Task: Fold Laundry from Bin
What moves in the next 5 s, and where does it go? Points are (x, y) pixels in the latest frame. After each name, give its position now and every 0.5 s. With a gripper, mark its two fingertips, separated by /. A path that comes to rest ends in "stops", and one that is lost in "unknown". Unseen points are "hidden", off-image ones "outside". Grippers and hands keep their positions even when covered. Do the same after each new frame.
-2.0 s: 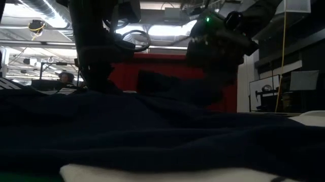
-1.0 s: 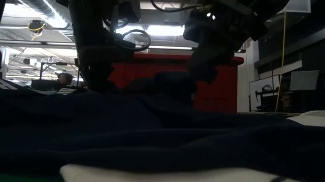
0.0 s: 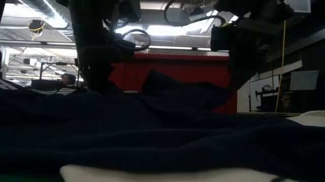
left gripper: (101, 103)/(103, 102) (98, 100)/(101, 99) (95, 98)/(98, 97) (93, 97)/(95, 96) (90, 100)/(93, 99) (87, 104)/(90, 102) (86, 105)/(89, 103) (86, 105)/(89, 103) (88, 105)/(91, 103) (88, 105)/(91, 103) (87, 99)/(90, 98)
right gripper: (230, 90)/(233, 92) (239, 95)/(242, 96) (248, 99)/(251, 100) (257, 102)/(260, 103) (267, 101)/(270, 103) (276, 100)/(279, 104) (236, 96)/(239, 99) (198, 86)/(203, 90) (206, 112)/(213, 116) (217, 113)/(222, 116) (225, 115)/(229, 117)

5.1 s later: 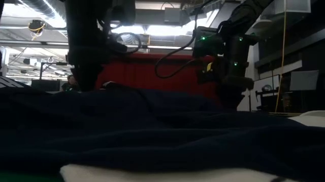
left gripper: (86, 98)/(89, 97) (92, 85)/(95, 84) (99, 87)/(101, 86) (111, 88)/(113, 87) (115, 87)/(117, 86) (109, 89)/(112, 88) (101, 89)/(104, 88) (135, 69)/(141, 69) (127, 83)/(132, 81) (120, 97)/(124, 93) (120, 96)/(123, 94)
right gripper: (227, 116)/(230, 117) (227, 117)/(230, 118) (226, 111)/(229, 112) (228, 107)/(231, 108) (227, 107)/(230, 108) (227, 107)/(230, 108) (227, 107)/(230, 108) (222, 107)/(226, 110) (220, 110)/(224, 113) (217, 114)/(222, 116) (218, 114)/(221, 115)

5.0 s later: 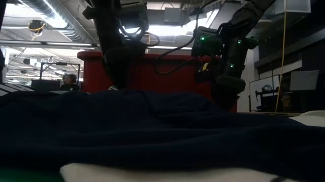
navy Puma boxer briefs: (155, 128) (155, 128) (158, 121) (161, 113) (166, 99) (166, 87) (165, 96) (165, 108) (164, 115) (163, 118) (161, 121)
left gripper: (120, 96)/(123, 94) (121, 90)/(124, 89) (110, 70)/(113, 69) (99, 49)/(102, 48) (64, 15)/(68, 13) outside outside outside outside (0, 119)/(0, 117) (0, 122)/(0, 121)
right gripper: (218, 114)/(221, 115) (219, 114)/(222, 115) (237, 84)/(239, 85) (254, 54)/(257, 55) outside outside outside (323, 71)/(324, 72) (322, 75)/(324, 76) (320, 82)/(324, 83) (318, 96)/(324, 98)

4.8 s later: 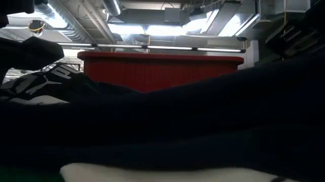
navy Puma boxer briefs: (162, 120) (158, 122) (153, 123) (152, 123) (152, 123) (144, 95) (133, 59) (120, 33) (99, 48) (81, 60) (81, 63)
right gripper: (320, 87)/(324, 88) (314, 108)/(324, 111) (308, 130)/(323, 134) (304, 140)/(314, 143) (305, 139)/(311, 141) (275, 96)/(280, 98) (237, 43)/(242, 44) (202, 4)/(206, 5) (178, 23)/(181, 24) (158, 41)/(162, 42) (161, 49)/(165, 50)

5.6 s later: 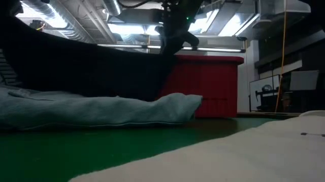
navy Puma boxer briefs: (81, 67) (85, 73) (88, 78) (89, 79) (87, 84) (86, 87) stops
left gripper: (4, 24)/(8, 24) outside outside outside outside outside outside outside outside (30, 38)/(40, 33) (22, 57)/(40, 54)
right gripper: (164, 58)/(168, 59) (176, 70)/(180, 71) (188, 83)/(193, 83) (190, 84)/(195, 84) (185, 85)/(194, 87) (182, 86)/(193, 88) (182, 86)/(193, 88) (181, 83)/(192, 86) (175, 71)/(189, 73) (172, 64)/(186, 65) (171, 64)/(185, 66)

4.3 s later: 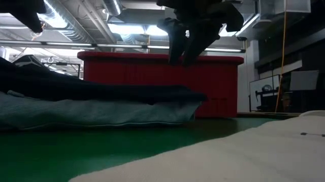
folded light blue garment: (91, 111) (91, 111) (91, 111) (91, 111) (92, 111) (95, 113) (98, 113) stops
left gripper: (37, 33)/(41, 31) (24, 48)/(39, 41) (20, 67)/(38, 67) (15, 67)/(20, 66) (0, 64)/(0, 62) (0, 68)/(0, 65) (9, 59)/(12, 54) (16, 60)/(26, 55) (6, 80)/(18, 76) (5, 60)/(23, 57) (8, 31)/(33, 30)
right gripper: (172, 64)/(186, 65) (172, 64)/(186, 66) (170, 64)/(184, 66) (165, 66)/(178, 67) (162, 80)/(173, 80) (179, 105)/(189, 108) (171, 93)/(181, 96) (155, 83)/(163, 86) (154, 95)/(159, 97) (156, 87)/(162, 89) (158, 79)/(165, 81)

